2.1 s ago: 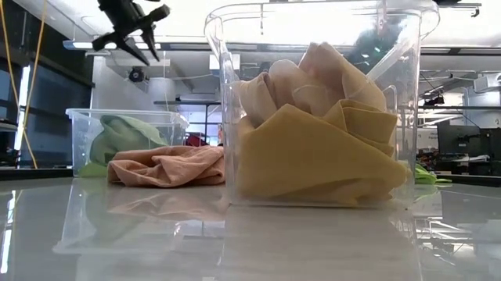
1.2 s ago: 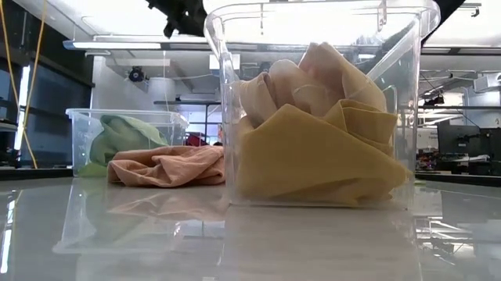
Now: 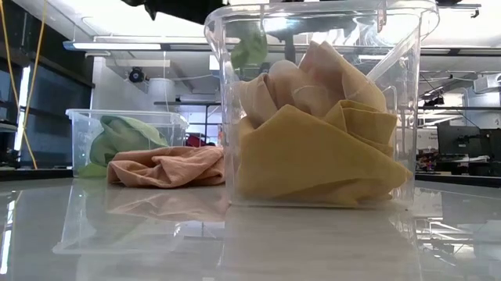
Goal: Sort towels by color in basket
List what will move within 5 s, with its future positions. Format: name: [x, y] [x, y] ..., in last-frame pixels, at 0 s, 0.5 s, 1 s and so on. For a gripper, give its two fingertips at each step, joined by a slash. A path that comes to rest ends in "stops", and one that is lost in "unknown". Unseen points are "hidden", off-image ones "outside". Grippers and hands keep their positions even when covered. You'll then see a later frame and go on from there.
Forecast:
lime green towel: [250, 55] [211, 74] [171, 93] [138, 108] [138, 112] [137, 115] [138, 120] [141, 130] [144, 143] [147, 136] [146, 137]
robot's left gripper: [251, 26]/[253, 26] [251, 33]/[252, 31] [188, 44]/[189, 44] [140, 107]/[142, 108] [131, 126]/[140, 124] [127, 99]/[138, 97] [130, 102]/[144, 98] [134, 115]/[144, 111] [142, 132]/[146, 131] [139, 103]/[150, 98] [159, 125]/[163, 124]
robot's right gripper: [246, 29]/[246, 31] [245, 26]/[245, 29] [251, 12]/[252, 24] [252, 22]/[254, 33] [247, 19]/[249, 31] [247, 23]/[249, 35] [247, 25]/[249, 38] [248, 30]/[251, 42] [248, 31]/[251, 43] [257, 69]/[263, 79] [259, 73]/[265, 83]

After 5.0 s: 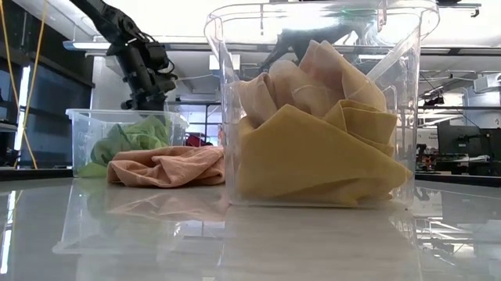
salmon pink towel: [177, 165] [177, 165] [177, 165] [177, 165] [177, 165] [179, 168] [178, 164] [200, 107] [222, 59] [218, 48] [233, 45]
robot's left gripper: [159, 125]/[163, 124] [158, 86]/[162, 84] [170, 87]/[173, 82] [187, 88]/[187, 82] [179, 152]/[191, 145] [169, 189]/[178, 191] [178, 159]/[178, 159] [191, 62]/[191, 62] outside outside outside
robot's right gripper: [259, 73]/[265, 83] [257, 72]/[264, 82] [258, 74]/[265, 83] [265, 86]/[272, 94] [320, 114]/[321, 120] [312, 81]/[314, 88] [289, 44]/[293, 53] [283, 15]/[286, 26] outside/[263, 2] outside outside

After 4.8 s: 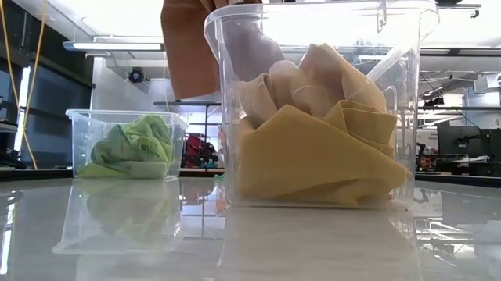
salmon pink towel: [219, 47] [253, 42] [288, 37] [327, 36] [355, 37] [339, 42] [348, 58] [348, 58] [350, 58] [349, 59] [344, 60]
robot's left gripper: outside outside outside outside outside outside [203, 6]/outside [180, 32]/[174, 17] [191, 68]/[185, 56] [249, 31]/[248, 26] [259, 59]/[259, 59]
robot's right gripper: outside outside outside outside outside outside [311, 71]/[312, 73] outside [440, 30]/[457, 42] [348, 42]/[348, 42] [278, 53]/[278, 53]

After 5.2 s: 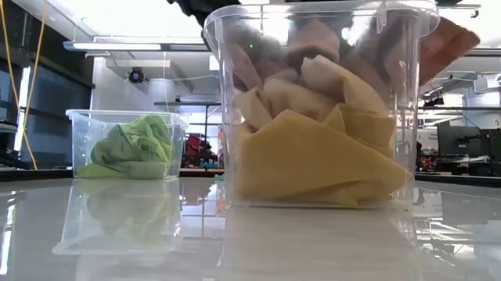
salmon pink towel: [343, 61] [356, 66] [325, 62] [325, 62] [325, 62] [325, 62] [325, 63] [325, 65] [325, 65] [321, 64] [305, 62]
clear plastic bin: [321, 105] [312, 108] [287, 102] stops
mustard yellow towel: [321, 159] [299, 142] [288, 158] stops
robot's left gripper: [245, 25]/[245, 23] outside [180, 23]/[179, 21] [182, 76]/[181, 73] [186, 89]/[185, 87] [188, 95]/[188, 93] [192, 90]/[192, 88] stops
robot's right gripper: [276, 91]/[276, 91] [288, 119]/[288, 119] [349, 44]/[349, 44] [384, 113]/[384, 113] [348, 91]/[348, 91] [313, 70]/[313, 70] [267, 95]/[267, 95] [281, 77]/[281, 77] [349, 28]/[366, 38] [332, 66]/[347, 74] [277, 53]/[278, 53]

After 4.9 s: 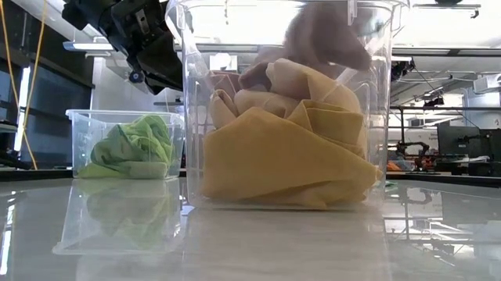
salmon pink towel: [305, 59] [302, 75] [304, 69] [305, 65] [312, 69] [312, 68] [312, 68] [312, 67] [310, 68] [309, 70] [305, 74]
robot's left gripper: [193, 90]/[193, 88] [195, 91]/[195, 89] [194, 90]/[194, 88] [186, 44]/[185, 41] [180, 47]/[179, 44] [177, 51]/[176, 48] [180, 50]/[179, 47] [180, 50]/[179, 47] [181, 51]/[180, 48] [184, 47]/[183, 44] [183, 47]/[182, 44]
robot's right gripper: [289, 54]/[291, 56] [274, 121]/[276, 122] [251, 27]/[267, 45] [270, 80]/[277, 83] [264, 130]/[267, 131] [246, 61]/[260, 72] [242, 120]/[256, 124] [282, 55]/[291, 61] [283, 74]/[295, 79] [276, 112]/[287, 115] [310, 55]/[323, 59]

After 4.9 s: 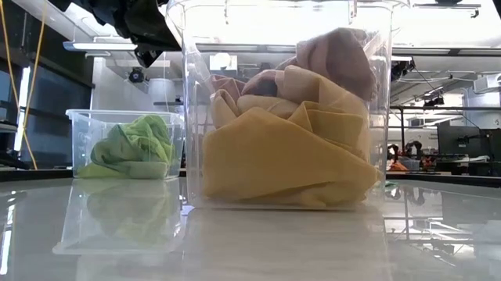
salmon pink towel: [309, 71] [286, 87] [289, 81] [291, 76] stops
pale green towel: [305, 173] [305, 173] [305, 173] [305, 173] [305, 173] [305, 173] hidden hidden hidden [177, 39] [140, 99]
robot's left gripper: [183, 47]/[183, 44] [183, 47]/[182, 44] [182, 49]/[181, 46] [186, 54]/[186, 52] [191, 68]/[192, 66] [200, 59]/[200, 58] [222, 32]/[224, 30] [222, 27]/[226, 21] [236, 16]/[236, 3] [183, 11]/[184, 10] [144, 107]/[146, 107]
robot's right gripper: [290, 34]/[303, 41] [269, 113]/[282, 117] [258, 55]/[269, 61] [295, 46]/[302, 48] [283, 143]/[296, 146] [297, 183]/[303, 185] [253, 108]/[253, 108] [229, 18]/[230, 18] [217, 6]/[217, 8] outside [236, 11]/[241, 19]

